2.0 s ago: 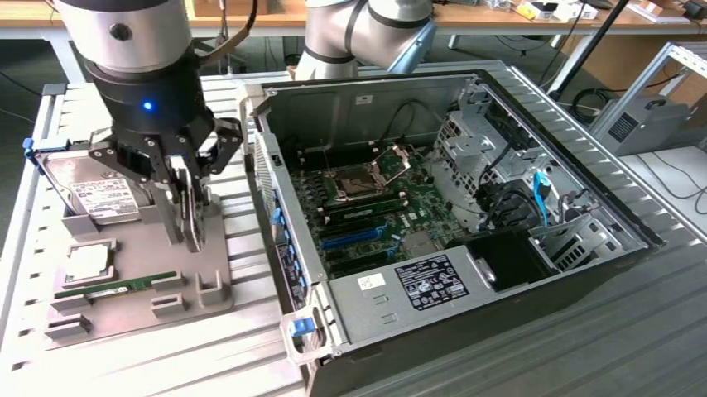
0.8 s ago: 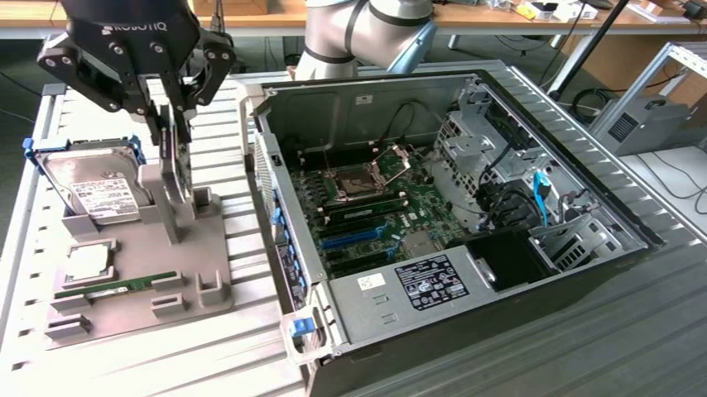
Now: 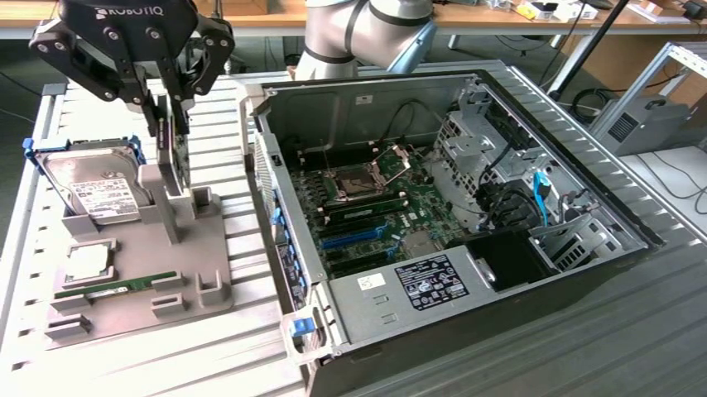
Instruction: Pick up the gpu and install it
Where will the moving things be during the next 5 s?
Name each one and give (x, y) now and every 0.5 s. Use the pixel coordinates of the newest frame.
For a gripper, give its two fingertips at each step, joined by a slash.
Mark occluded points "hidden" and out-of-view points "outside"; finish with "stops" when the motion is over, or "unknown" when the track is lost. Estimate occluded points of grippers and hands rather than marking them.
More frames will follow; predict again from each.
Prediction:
graphics card: (172, 146) (177, 144) (186, 142) (198, 139) (217, 135) (232, 131) (246, 128) (261, 126) (275, 123) (289, 121) (304, 118)
gripper: (179, 125)/(159, 127) (179, 125)/(160, 127) (190, 124)/(171, 126) (203, 122)/(184, 124) (221, 120)/(202, 122) (234, 118)/(216, 120) (250, 116)/(232, 118) (265, 114)/(247, 116) (277, 113)/(260, 114) (291, 111)/(274, 113) (303, 110)/(287, 111)

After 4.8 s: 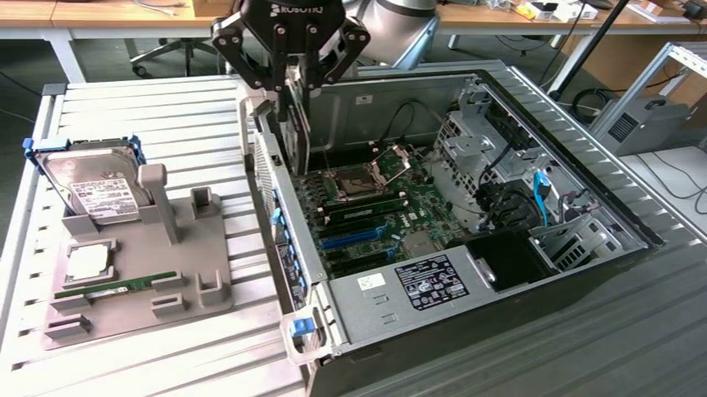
graphics card: (298, 119) (313, 118) (330, 116) (349, 114) (358, 112) (370, 110) (381, 109) (390, 107) (404, 106) (417, 105) (429, 103)
gripper: (298, 110)/(281, 112) (311, 109)/(295, 110) (330, 107)/(314, 108) (348, 104)/(333, 106) (360, 103)/(345, 104) (370, 101)/(355, 103) (383, 100)/(369, 101) (396, 98)/(382, 99) (407, 97)/(393, 98) (424, 95)/(411, 96) (438, 93)/(425, 94)

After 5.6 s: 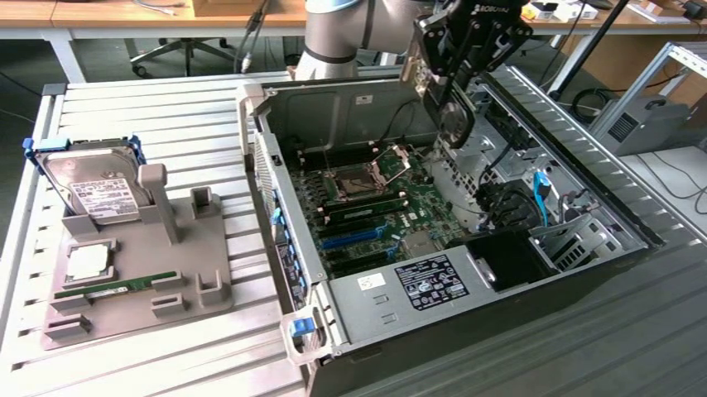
graphics card: (443, 100) (448, 99) (453, 98) (457, 97) (461, 96) (465, 96) (469, 95) stops
gripper: (454, 91)/(442, 92) (463, 90)/(450, 91) (470, 90)/(458, 91) (472, 89)/(460, 90) (477, 89)/(465, 90) (484, 88)/(472, 89) stops

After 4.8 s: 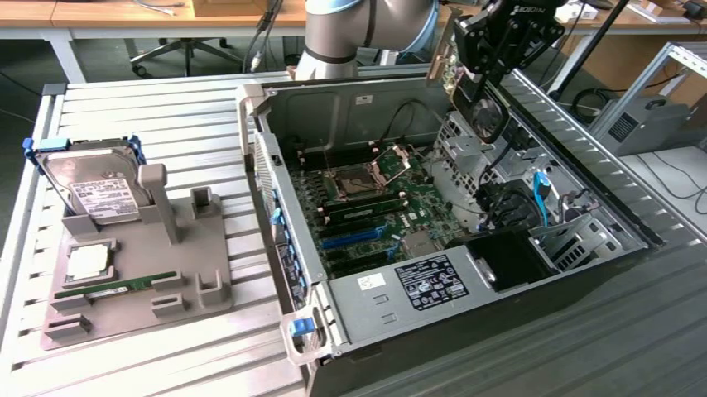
graphics card: (472, 95) (470, 94) (468, 94) (466, 93) (463, 92) (461, 92) (459, 92) (457, 92) stops

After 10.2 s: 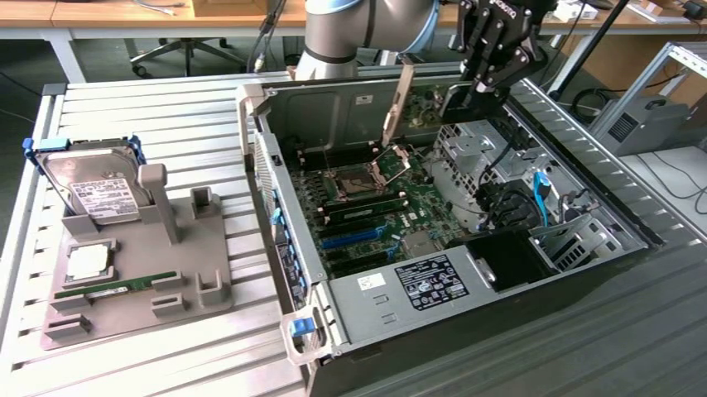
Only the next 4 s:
graphics card: (447, 104) (441, 104) (435, 105) (430, 106) (424, 106) (419, 107) (413, 108) stops
gripper: (466, 87)/(473, 96) (458, 88)/(464, 97) (453, 89)/(460, 98) (448, 89)/(455, 98) (444, 90)/(451, 99) (437, 90)/(443, 100) (431, 91)/(437, 100) stops

